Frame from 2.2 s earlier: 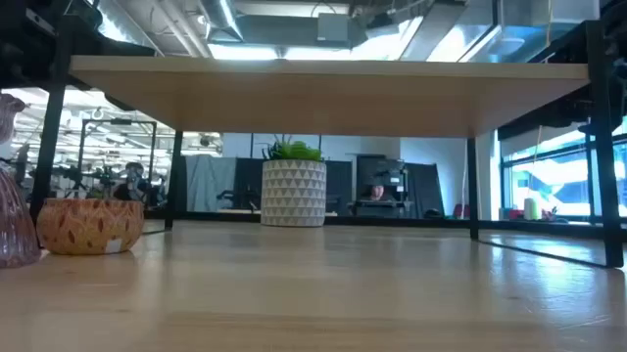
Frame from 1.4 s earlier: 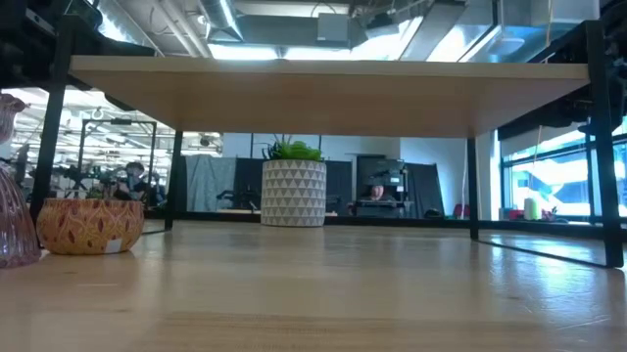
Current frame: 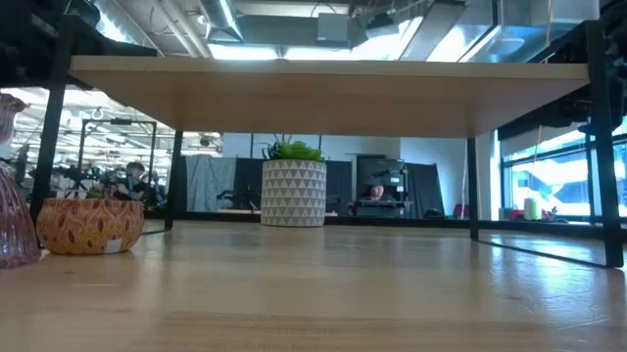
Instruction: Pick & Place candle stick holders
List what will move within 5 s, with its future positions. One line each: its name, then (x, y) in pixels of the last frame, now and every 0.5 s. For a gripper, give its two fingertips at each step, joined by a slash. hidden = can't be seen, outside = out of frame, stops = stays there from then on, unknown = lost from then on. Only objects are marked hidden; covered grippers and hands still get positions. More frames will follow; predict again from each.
robot's left gripper: (164, 50)/(163, 49) outside outside outside outside outside outside outside outside (2, 24)/outside outside
robot's right gripper: (485, 111)/(485, 111) (491, 48)/(491, 48) outside outside outside outside outside outside outside outside outside

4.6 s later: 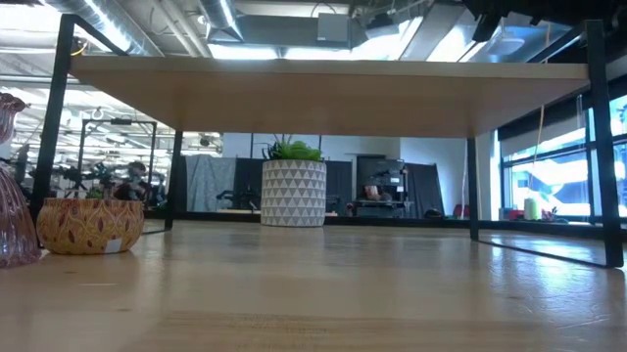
pink ribbed glass candle holder: (10, 194) (10, 194) (10, 194) (10, 194) (8, 194) (2, 196) (0, 198) (4, 176) (119, 56) (266, 8) (300, 28)
robot's right gripper: outside outside outside outside (432, 8)/(431, 23) stops

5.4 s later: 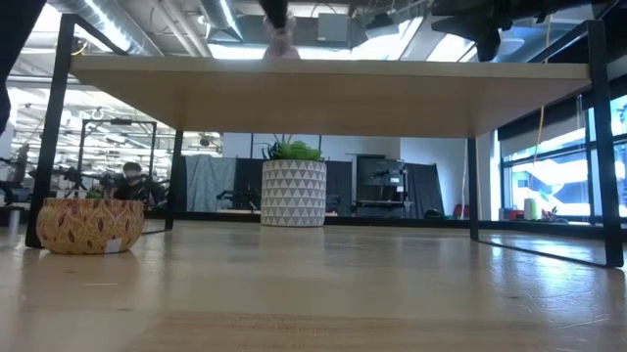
pink ribbed glass candle holder: (281, 57) (232, 70) (208, 75) stops
robot's left gripper: (280, 34)/(279, 32) (227, 23)/(227, 21) (213, 44)/(212, 43) (213, 47)/(211, 46) (213, 47)/(211, 46) (214, 48)/(211, 45) (215, 47)/(211, 44) (227, 19)/(224, 9) outside outside outside

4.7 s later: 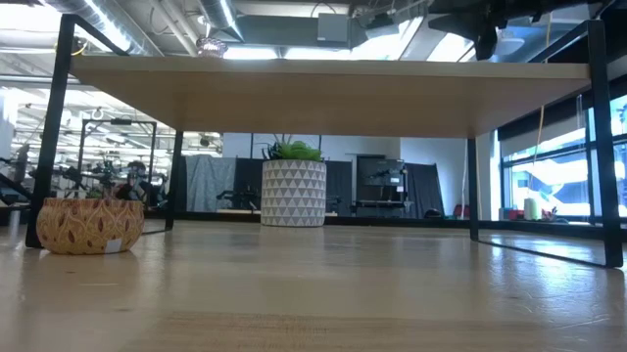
pink ribbed glass candle holder: (210, 80) (210, 80) (216, 79) (224, 77) (233, 77) (233, 77) (234, 78) (238, 79) (242, 81) stops
orange patterned glass bowl: (90, 227) (90, 227) (111, 227) (133, 228) (151, 228) (151, 228) (151, 228) (154, 228) stops
wooden shelf with black metal legs: (327, 111) (327, 111) (338, 111) (349, 110) (360, 110) (360, 111) (362, 112) (366, 112) (371, 113) stops
robot's left gripper: outside outside outside (24, 165)/outside outside (135, 34)/(122, 27) (141, 119)/(140, 119) (85, 116)/(85, 117) (147, 97)/(139, 97) (83, 92)/(69, 96) (94, 14)/(91, 14)

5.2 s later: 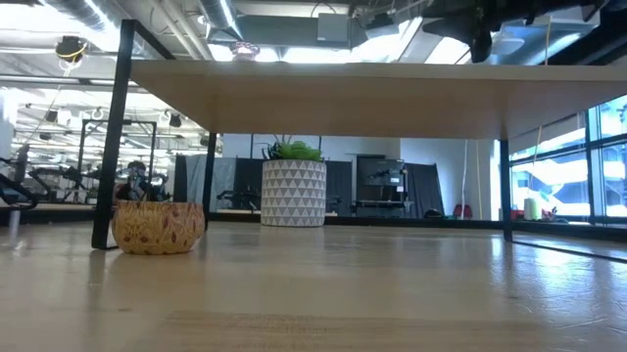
pink ribbed glass candle holder: (244, 82) (244, 82) (244, 82) (245, 82) (247, 82) (249, 82) (253, 82) (261, 83) stops
orange patterned glass bowl: (158, 228) (158, 228) (158, 228) (159, 228) (162, 228) (165, 228) (171, 228) (183, 229) stops
wooden shelf with black metal legs: (373, 113) (373, 113) (373, 113) (374, 114) (376, 114) (379, 114) (384, 115) (393, 115) stops
robot's left gripper: outside outside (106, 46)/(107, 34) (128, 36)/(129, 18) (167, 46)/(169, 29) (183, 67)/(186, 51) (193, 65)/(194, 57) (188, 57)/(188, 57) (194, 3)/(194, 3) outside outside
robot's right gripper: (420, 15)/(421, 28) (419, 15)/(420, 29) (419, 14)/(419, 27) (408, 17)/(409, 30) (408, 17)/(409, 30) (408, 18)/(409, 31) (408, 18)/(409, 31) (408, 18)/(409, 31) (410, 25)/(411, 40) (470, 82)/(472, 84) (569, 112)/(569, 112)

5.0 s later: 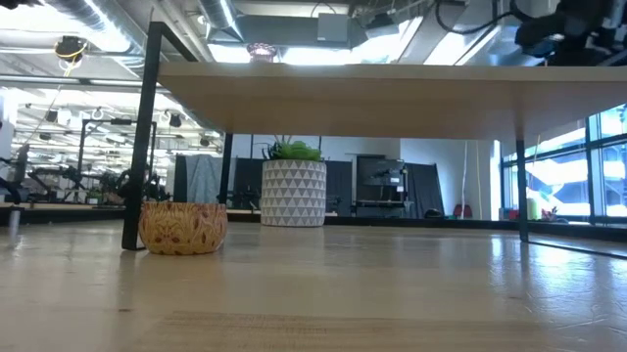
pink ribbed glass candle holder: (261, 83) (259, 83) (246, 83) (225, 82) (208, 81) stops
wooden shelf with black metal legs: (393, 115) (392, 115) (376, 115) (349, 114) (327, 113) stops
robot's left gripper: outside outside outside outside outside outside outside outside (135, 58)/(131, 59) (150, 161)/(117, 181) (181, 183)/(157, 205)
robot's right gripper: (569, 112)/(569, 112) (580, 120)/(580, 120) (558, 124)/(558, 124) (519, 127)/(519, 127) (489, 138)/(489, 138) (471, 114)/(471, 114) (455, 51)/(455, 51) (460, 46)/(460, 46) (460, 51)/(460, 51) (462, 53)/(462, 53) (464, 55)/(464, 55)

